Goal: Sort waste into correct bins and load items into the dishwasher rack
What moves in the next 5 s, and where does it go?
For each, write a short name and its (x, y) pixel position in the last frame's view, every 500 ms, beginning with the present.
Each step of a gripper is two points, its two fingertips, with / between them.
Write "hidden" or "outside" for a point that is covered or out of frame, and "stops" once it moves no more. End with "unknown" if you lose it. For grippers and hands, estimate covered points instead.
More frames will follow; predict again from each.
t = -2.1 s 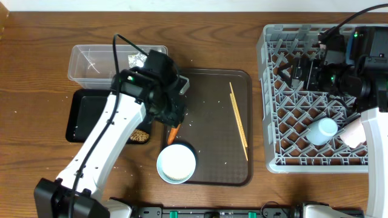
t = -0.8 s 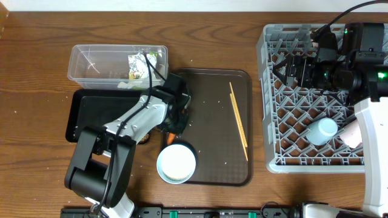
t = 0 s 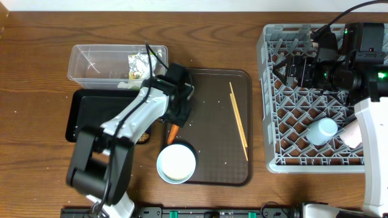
orange carrot: (176, 127) (173, 127) (153, 123) (133, 119) hidden (97, 132) stops
light blue bowl: (176, 163) (176, 163) (176, 163) (176, 163) (176, 163) (176, 163) (176, 163) (176, 163) (176, 163) (175, 150) (171, 129)
left gripper: (170, 118)/(184, 122) (170, 120)/(179, 124) (150, 116)/(159, 118) (129, 111)/(139, 111) (141, 102)/(155, 104) (164, 124)/(179, 129) (188, 163)/(196, 171) (186, 170)/(193, 180) (187, 170)/(193, 176) (188, 157)/(192, 161) (184, 136)/(188, 139)
right gripper: (272, 71)/(273, 67) (272, 71)/(273, 67) (272, 71)/(273, 68) (272, 72)/(273, 68) (272, 73)/(273, 69) (272, 73)/(273, 70) (273, 72)/(273, 69) (272, 75)/(273, 72) (272, 79)/(273, 76) stops

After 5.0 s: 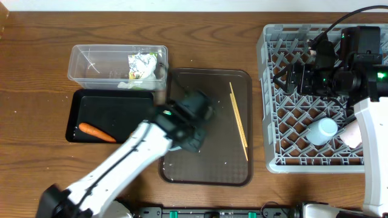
light blue bowl: (174, 131) (138, 107) (130, 105) (127, 102) (124, 105) (122, 106) (121, 107) (121, 105) (129, 102) (144, 101) (181, 82)
white rice: hidden (136, 113) (124, 121) (123, 125) (122, 124) (121, 122) stops
left gripper: (187, 139)/(191, 142) (148, 104)/(149, 108) (134, 104)/(135, 107) (132, 103)/(132, 106) (129, 104)/(130, 107) (125, 104)/(126, 107) (124, 103)/(124, 105) (123, 99)/(124, 102) (129, 96)/(130, 99) (142, 94)/(143, 97) (181, 87)/(182, 90)
right gripper: (273, 80)/(273, 77) (273, 80)/(273, 77) (273, 80)/(273, 77) (273, 80)/(273, 77) (272, 81)/(273, 78) (272, 79)/(273, 76) (272, 77)/(273, 74) (273, 75)/(273, 72) (271, 73)/(272, 70) (268, 67)/(269, 64) (241, 71)/(242, 68)

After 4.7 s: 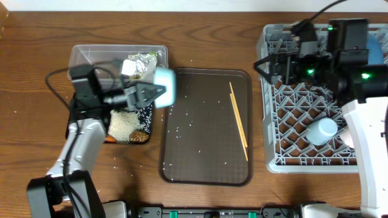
light blue bowl: (164, 87) (193, 79) (196, 73) (239, 60) (265, 60) (280, 69) (296, 77) (294, 77) (294, 77) (294, 77) hidden
left gripper: (165, 88)/(166, 91) (192, 86)/(192, 89) (197, 76)/(197, 79) (241, 58)/(241, 61) (269, 55)/(270, 58) (287, 62)/(287, 65) (304, 70)/(305, 73) (284, 46)/(277, 63) (229, 20)/(238, 34) (172, 24)/(187, 40) (139, 59)/(146, 83)
right gripper: (254, 67)/(255, 63) (232, 74)/(233, 71) (236, 71)/(236, 68) (283, 64)/(285, 59) (304, 66)/(305, 60) (308, 72)/(308, 67) (311, 79)/(310, 73) (311, 79)/(310, 73) (279, 84)/(279, 79) (247, 93)/(253, 90) (235, 105)/(247, 104)

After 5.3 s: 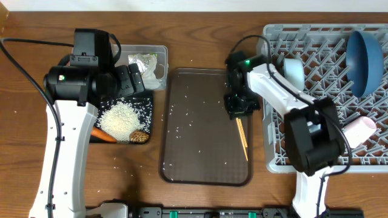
wooden chopstick: (239, 127) (236, 127) (234, 128) (235, 128) (235, 128) (242, 117) (287, 72) (321, 72) (299, 96) hidden hidden
right gripper: (232, 113)/(244, 111) (230, 113)/(240, 111) (229, 113)/(238, 111) (229, 114)/(239, 112) (228, 116)/(235, 114) (237, 106)/(241, 105) (285, 64)/(290, 64) (323, 58)/(328, 58) (292, 66)/(299, 64) (249, 89)/(255, 83) (239, 110)/(250, 110)

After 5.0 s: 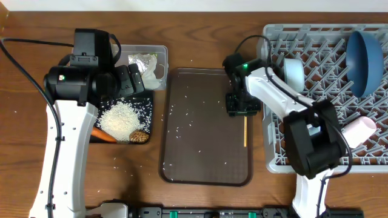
wooden chopstick: (246, 114) (244, 111) (234, 99) (315, 51) (325, 59) (316, 68) (306, 78) stops
right gripper: (239, 110)/(250, 110) (241, 110)/(246, 110) (233, 102)/(237, 102) (310, 61)/(315, 62) (321, 64)/(326, 65) (297, 78)/(307, 78) (273, 93)/(289, 91) (291, 108)/(311, 111) (295, 121)/(328, 120) (286, 126)/(326, 119) (276, 126)/(315, 118)

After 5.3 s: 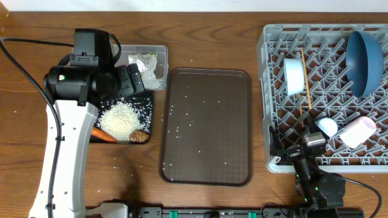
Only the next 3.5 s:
left gripper: (136, 65)/(143, 90) (136, 65)/(143, 90) (137, 71)/(144, 98) (101, 101)/(128, 108) (84, 121)/(122, 115) (96, 125)/(132, 118) stops

